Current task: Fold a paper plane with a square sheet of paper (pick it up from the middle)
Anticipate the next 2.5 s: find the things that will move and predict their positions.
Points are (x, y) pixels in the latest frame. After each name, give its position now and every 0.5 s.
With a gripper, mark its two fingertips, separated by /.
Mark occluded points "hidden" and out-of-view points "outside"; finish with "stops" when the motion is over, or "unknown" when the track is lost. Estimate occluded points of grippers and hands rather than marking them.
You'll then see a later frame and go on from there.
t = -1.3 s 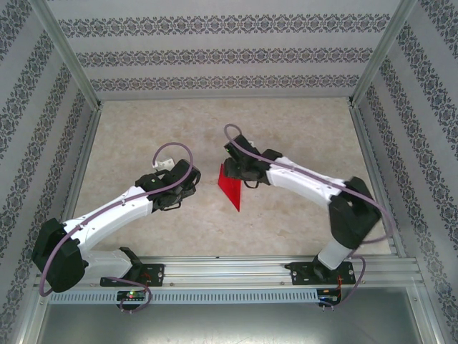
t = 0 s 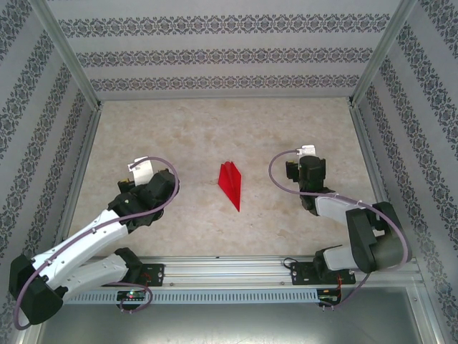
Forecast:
robot's left gripper: (130, 179)/(159, 172) (119, 179)/(148, 170) (106, 179)/(132, 170) (119, 168)/(143, 162) (130, 164)/(155, 162) (132, 164)/(157, 162)
robot's right gripper: (294, 162)/(315, 160) (300, 158)/(324, 159) (303, 155)/(327, 158) stops

